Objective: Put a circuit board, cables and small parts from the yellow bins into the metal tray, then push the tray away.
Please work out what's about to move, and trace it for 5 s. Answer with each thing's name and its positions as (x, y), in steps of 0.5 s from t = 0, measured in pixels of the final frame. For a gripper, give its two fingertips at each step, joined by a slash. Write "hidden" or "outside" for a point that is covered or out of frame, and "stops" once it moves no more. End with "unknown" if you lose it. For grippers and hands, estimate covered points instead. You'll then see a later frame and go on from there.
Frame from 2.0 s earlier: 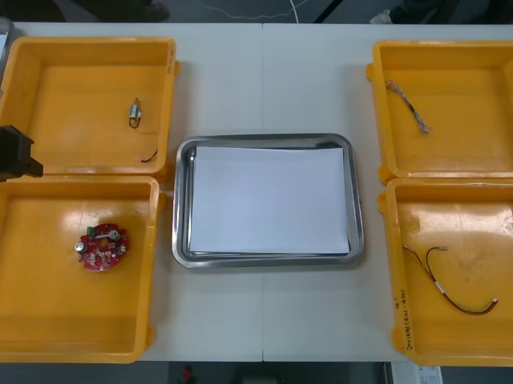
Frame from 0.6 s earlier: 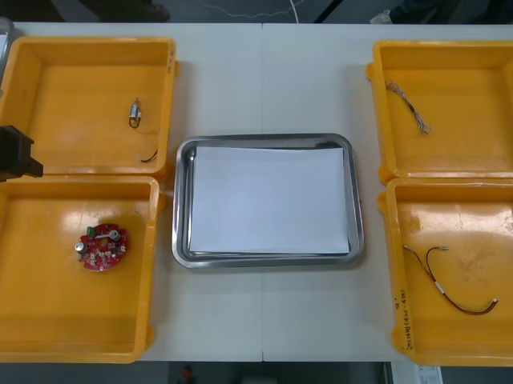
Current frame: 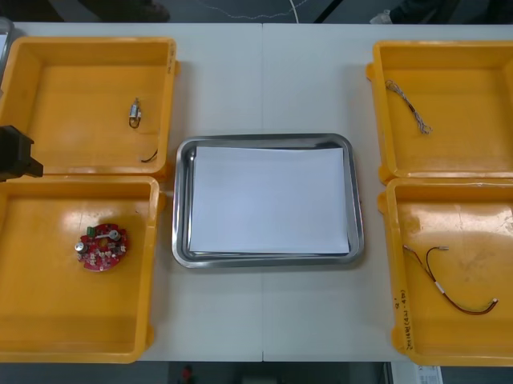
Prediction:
robot's left gripper: (38, 174)/(7, 178) (38, 174)/(7, 178) (38, 174)/(7, 178) (38, 174)/(7, 178) (48, 194)/(18, 199) (54, 217)/(25, 222) (69, 225)/(42, 230) (81, 238)/(54, 240) (90, 243)/(63, 245) (91, 248)/(64, 250) (94, 247)/(67, 249)
robot's right gripper: outside outside outside outside outside outside (479, 251)/(507, 246) (471, 268)/(495, 255) (453, 280)/(474, 265) (444, 288)/(464, 273) (443, 295)/(462, 280)

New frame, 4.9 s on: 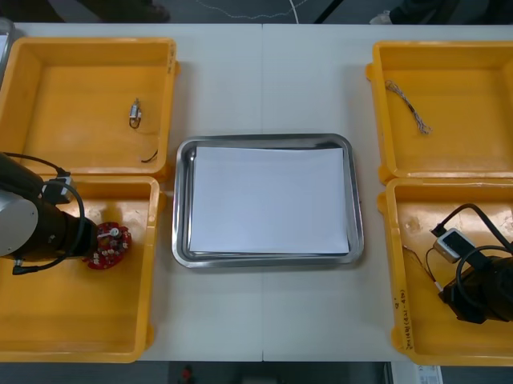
red round circuit board: (106, 246) (103, 247) (105, 247) (90, 239) (75, 230) (86, 209) (114, 200) (163, 204) (201, 214) (210, 218) (211, 220)
red, black and yellow cable: (445, 285) (442, 285) (441, 285) (442, 283) (443, 282) (474, 263) (509, 236) (509, 202) (506, 203) (500, 206) (493, 210)
robot's left gripper: (94, 247)/(67, 249) (88, 248)/(76, 249) (86, 249)/(79, 250) (72, 254)/(65, 255) (55, 234)/(47, 235) (62, 213)/(54, 214) (93, 199)/(86, 198) (145, 195)/(138, 192) (189, 206)/(182, 203) (203, 215)/(197, 212) (205, 216)/(194, 211)
robot's right gripper: (442, 295)/(461, 280) (436, 296)/(455, 281) (431, 297)/(450, 281) (432, 294)/(443, 284) (438, 284)/(438, 284) (473, 272)/(474, 272) outside outside outside (494, 225)/(495, 224) (499, 225)/(500, 224)

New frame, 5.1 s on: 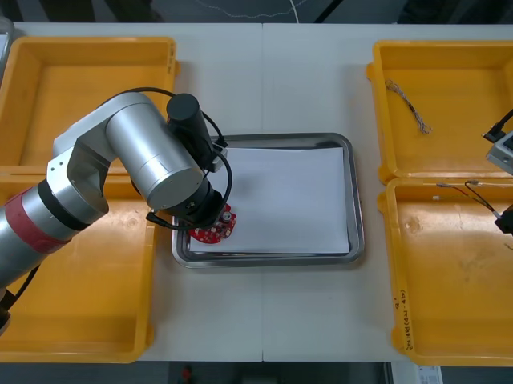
red, black and yellow cable: (492, 210) (493, 210) (494, 209) (450, 190) (402, 186) (347, 191) (301, 198) (292, 207) (296, 211) (293, 217) (292, 217)
robot's left gripper: (209, 218)/(191, 209) (212, 215)/(190, 204) (192, 185)/(167, 176) (157, 149)/(129, 145) (119, 127)/(89, 126) (99, 125)/(70, 128) (109, 102)/(82, 107) (128, 95)/(103, 99) (138, 102)/(115, 106) (146, 112)/(123, 116) (149, 110)/(126, 112)
robot's right gripper: (499, 225)/(500, 224) (499, 224)/(500, 224) (499, 222)/(500, 221) (454, 201)/(455, 201) (409, 192)/(410, 191) (343, 198)/(343, 197) (299, 209)/(299, 208) (302, 212)/(302, 211) (300, 223)/(300, 223) (302, 228)/(301, 217) (302, 236)/(299, 211)

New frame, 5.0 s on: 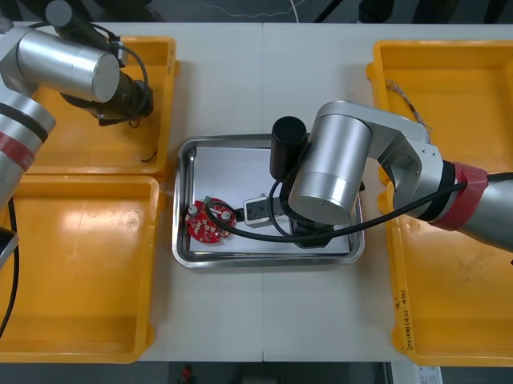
small silver solenoid: (135, 113) (135, 113) (135, 113) (132, 110) (115, 91) (111, 91) (154, 110) (198, 129) (208, 154) (210, 166) (210, 169)
robot's left gripper: (149, 110)/(126, 112) (146, 117)/(124, 119) (139, 115)/(132, 116) (138, 113)/(131, 114) (121, 96)/(114, 97) (119, 97)/(110, 97) (162, 116)/(154, 116) (205, 133)/(197, 133) (215, 158)/(208, 158) (217, 169)/(210, 169) (215, 181)/(208, 180)
robot's right gripper: (302, 236)/(299, 211) (297, 232)/(293, 206) (299, 229)/(296, 203) (333, 190)/(339, 163) (378, 128)/(394, 104) (420, 118)/(442, 100) (436, 129)/(458, 117) (428, 108)/(451, 100) (426, 103)/(449, 97) (423, 95)/(446, 91) (410, 104)/(432, 101)

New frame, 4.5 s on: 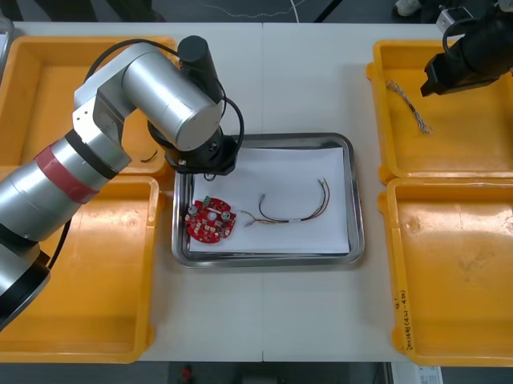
small silver solenoid: (210, 166) (210, 169) (209, 173) stops
grey wire bundle: (410, 106) (410, 106) (410, 106) (410, 106) (410, 106) (408, 106) (408, 102) (414, 98) (426, 103) (428, 102) (402, 111)
robot's left gripper: (217, 169)/(210, 169) (215, 181)/(208, 180) (225, 179)/(201, 177) (228, 174)/(204, 172) (209, 154)/(183, 154) (182, 137)/(154, 140) (157, 118)/(130, 118) (140, 118)/(116, 112) (137, 125)/(115, 117) (142, 124)/(122, 118) (152, 135)/(132, 128)
robot's right gripper: (423, 95)/(446, 91) (410, 104)/(432, 101) (404, 115)/(425, 113) (404, 117)/(425, 115) (402, 121)/(424, 121) (411, 121)/(412, 121) (412, 115)/(412, 115) (417, 105)/(417, 105) (433, 113)/(433, 113) (446, 95)/(446, 95) (420, 111)/(421, 111)

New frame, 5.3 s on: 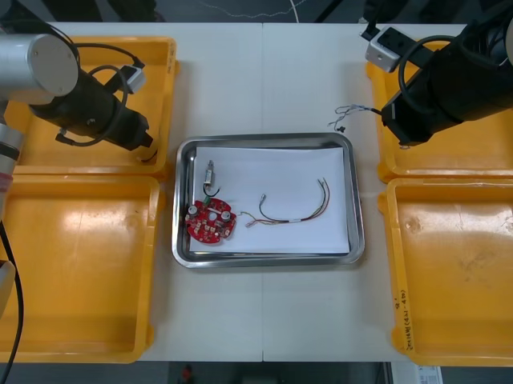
grey wire bundle: (376, 119) (347, 136) (318, 152) (294, 166) (293, 167) (290, 167) stops
small blue solenoid with black wire: (155, 140) (155, 140) (155, 140) (155, 140) (155, 139) (154, 135) (149, 132) (135, 131) (110, 129) (95, 128) (95, 127)
robot's left gripper: (150, 144)/(130, 137) (156, 154)/(137, 146) (159, 156)/(140, 148) (162, 156)/(144, 149) (161, 154)/(142, 146) (150, 150)/(150, 150) (150, 150)/(150, 150) (138, 147)/(137, 147) (104, 138)/(104, 138) (100, 143)/(91, 141) (104, 142)/(82, 138)
robot's right gripper: (388, 123)/(388, 122) (339, 146)/(340, 145) (297, 154)/(297, 153) (301, 158)/(301, 158) (296, 166)/(296, 165) (302, 167)/(302, 167) (303, 178)/(302, 153) (306, 183)/(305, 159) (300, 191)/(301, 166) (317, 187)/(320, 160) (329, 179)/(343, 154)

